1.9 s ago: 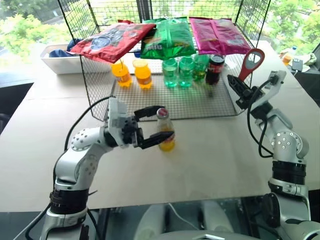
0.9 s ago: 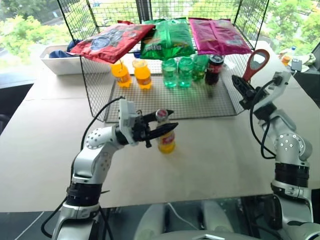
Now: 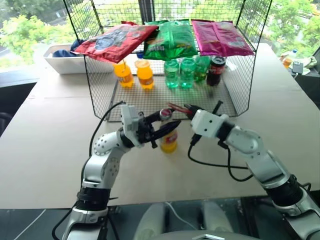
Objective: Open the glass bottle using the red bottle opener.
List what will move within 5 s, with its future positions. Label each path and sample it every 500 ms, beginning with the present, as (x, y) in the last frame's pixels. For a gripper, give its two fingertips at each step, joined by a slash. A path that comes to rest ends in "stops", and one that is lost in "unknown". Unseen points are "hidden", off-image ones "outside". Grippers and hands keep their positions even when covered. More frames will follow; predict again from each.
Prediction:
red bottle opener: (181, 109) (178, 109) (174, 109) (170, 110) (171, 109) (173, 108) (176, 107) (174, 109) (174, 111) (176, 113) (171, 113)
red and silver bottle cap: (166, 113) (166, 112) (163, 112) (160, 111) (162, 111) (163, 110) (167, 110) (165, 112) (165, 113) (166, 113) (162, 112)
left gripper: (175, 109)/(181, 121) (175, 109)/(182, 120) (172, 108)/(179, 119) (169, 107)/(176, 119) (170, 107)/(177, 118) (172, 106)/(179, 118) (175, 107)/(182, 118) (173, 108)/(180, 120) (173, 109)/(180, 121) (174, 109)/(181, 120) (171, 108)/(178, 120)
right gripper: (184, 106)/(186, 104) (183, 101)/(186, 97) (178, 104)/(181, 100) (173, 106)/(175, 103) (175, 103)/(177, 99) (177, 99)/(179, 95) (180, 98)/(183, 94) (178, 103)/(180, 100) (178, 105)/(181, 101) (181, 107)/(184, 103) (176, 109)/(179, 106)

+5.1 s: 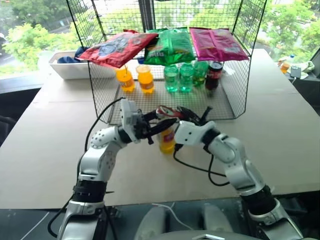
glass bottle of orange soda: (166, 133) (165, 133) (166, 132) (167, 131) (169, 131) (170, 129) (170, 128) (173, 124) stops
red bottle opener: (170, 113) (167, 111) (167, 109) (170, 108) (173, 106) (173, 104) (173, 104) (172, 101) (172, 102) (171, 102) (176, 96)
red and silver bottle cap: (161, 112) (159, 111) (158, 110) (161, 109) (164, 109) (165, 107) (165, 106) stops
left gripper: (170, 108)/(178, 119) (168, 107)/(175, 119) (167, 106)/(175, 118) (170, 106)/(178, 117) (173, 105)/(180, 117) (174, 104)/(181, 115) (174, 104)/(181, 115) (175, 101)/(182, 113) stops
right gripper: (175, 109)/(178, 106) (174, 106)/(177, 103) (174, 102)/(176, 98) (177, 99)/(179, 95) (180, 96)/(182, 92) (179, 92)/(182, 89) (179, 91)/(182, 86) (178, 85)/(181, 80) (178, 84)/(180, 80) (177, 84)/(179, 79) (181, 80)/(184, 76)

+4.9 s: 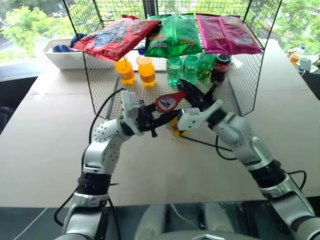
red bottle opener: (171, 101) (194, 79) (210, 67) (218, 71) (218, 71) (204, 85) (190, 96) (189, 99) stops
red and silver bottle cap: (164, 104) (163, 106) (165, 106) (174, 101) (176, 99) (173, 96) (174, 97) stops
left gripper: (175, 100)/(182, 110) (175, 101)/(181, 111) (177, 101)/(182, 111) (184, 98)/(189, 107) (183, 107)/(190, 121) (181, 107)/(189, 120) (181, 107)/(190, 122) (176, 96)/(190, 116) (178, 101)/(192, 120) (178, 101)/(193, 115) (179, 99)/(192, 113)
right gripper: (177, 83)/(179, 79) (199, 70)/(202, 66) (212, 63)/(216, 60) (212, 68)/(216, 67) (210, 70)/(214, 69) (202, 89)/(206, 86) (193, 97)/(197, 94) (192, 100)/(195, 97) (192, 101)/(195, 98) (194, 100)/(198, 97) (194, 98)/(197, 95)

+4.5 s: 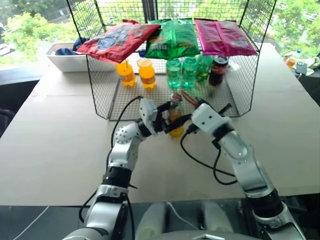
red bottle opener: (190, 99) (189, 99) (188, 98) (185, 98) (184, 99) (186, 96) (192, 88) (195, 88) (196, 92) (197, 96) (201, 92)
left gripper: (178, 101)/(193, 115) (179, 99)/(192, 113) (179, 98)/(191, 110) (179, 97)/(190, 108) stops
right gripper: (194, 100)/(198, 97) (194, 98)/(197, 95) (193, 97)/(196, 94) (191, 95)/(194, 92) (189, 96)/(192, 93) (193, 85)/(196, 81) (200, 74)/(203, 70) (203, 75)/(206, 71) (204, 80)/(207, 76) (205, 85)/(207, 80) (209, 80)/(212, 76)

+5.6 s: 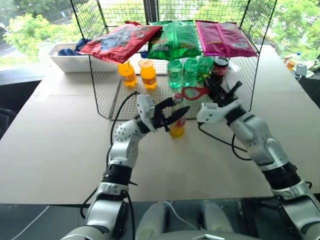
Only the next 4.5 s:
red bottle opener: (195, 92) (197, 91) (187, 98) (186, 99) (180, 93) (177, 73) (189, 77) (200, 82) (207, 93) (200, 119)
red and silver bottle cap: (178, 97) (178, 97) (176, 98) (176, 98) (174, 98) hidden hidden hidden (135, 116) hidden
left gripper: (180, 96)/(190, 106) (180, 96)/(190, 106) (179, 97)/(189, 107) (178, 97)/(188, 107) (178, 97)/(189, 107) (180, 96)/(192, 107) (178, 98)/(192, 111) (176, 100)/(193, 116) (174, 102)/(191, 120) (170, 110)/(181, 130)
right gripper: (203, 82)/(206, 77) (205, 80)/(207, 76) (194, 92)/(197, 88) (191, 95)/(194, 91) (186, 86)/(189, 82) (184, 55)/(188, 51) (195, 66)/(199, 62) (206, 76)/(210, 73) (213, 94)/(218, 90) (210, 126)/(223, 118)

